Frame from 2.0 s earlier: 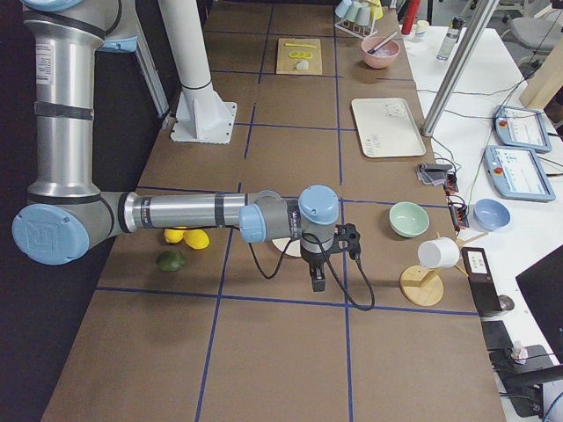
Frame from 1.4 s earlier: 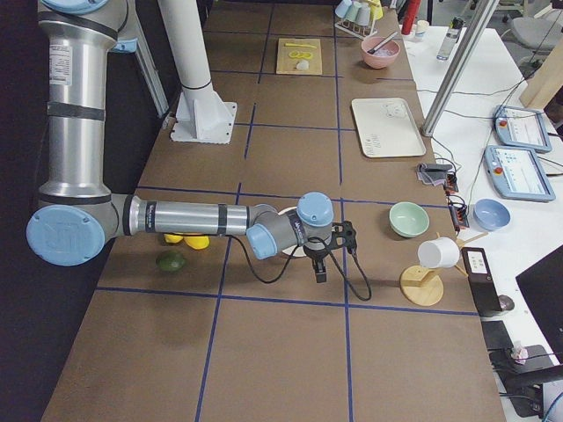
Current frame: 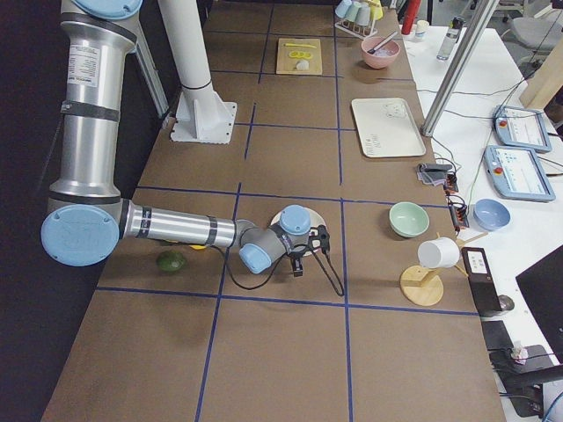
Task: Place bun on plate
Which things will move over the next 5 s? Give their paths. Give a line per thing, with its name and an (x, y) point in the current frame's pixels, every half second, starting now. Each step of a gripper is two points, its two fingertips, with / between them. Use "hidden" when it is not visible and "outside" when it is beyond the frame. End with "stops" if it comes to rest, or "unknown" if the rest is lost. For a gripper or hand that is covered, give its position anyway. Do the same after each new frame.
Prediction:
round cream plate: (297, 231) (297, 226) (299, 210) (305, 168) (312, 126) (311, 117) (307, 119) stops
robot's right gripper: (293, 248)/(297, 271) (297, 253)/(298, 260) (304, 236)/(304, 238) (322, 182)/(323, 183) (320, 135)/(320, 136) (307, 131)/(307, 132) (304, 133)/(304, 137) (314, 129)/(313, 145) (338, 147)/(343, 164) (344, 201)/(357, 222) (317, 264)/(326, 293)

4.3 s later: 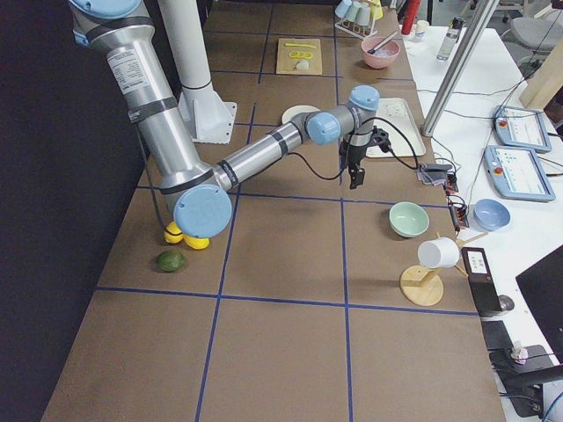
small white bun: (303, 65) (303, 65) (303, 65) (303, 65) (303, 65) (303, 65) (303, 65) (303, 65) (303, 66) (303, 73) (303, 81)
robot's left gripper: outside outside outside outside (322, 20)/(318, 26) (313, 42)/(310, 49) (306, 58)/(303, 67) (304, 60)/(301, 69) (303, 63)/(301, 69) (303, 65)/(302, 66) (306, 67)/(306, 68)
robot's right gripper: (344, 172)/(353, 190) (333, 235)/(346, 260) (303, 279)/(309, 311) (301, 282)/(305, 314) (301, 282)/(306, 314) (300, 284)/(304, 317) stops

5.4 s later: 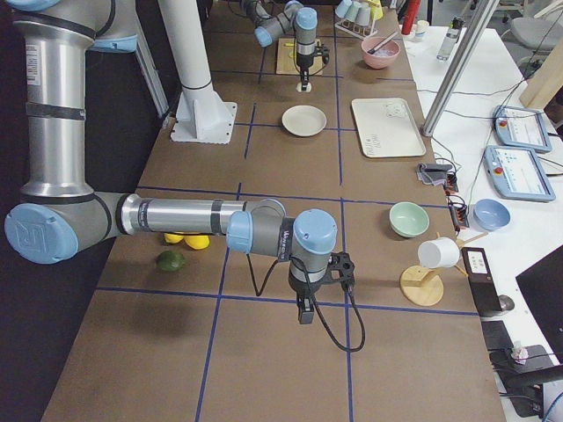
small white bun: (304, 87) (303, 99) (302, 112) (302, 122) stops
robot's left gripper: (303, 88)/(303, 90) (302, 120)/(302, 122) (301, 123)/(302, 127) (302, 114)/(304, 126) (310, 81)/(309, 92) (323, 33)/(319, 43) outside/(320, 1) outside stops

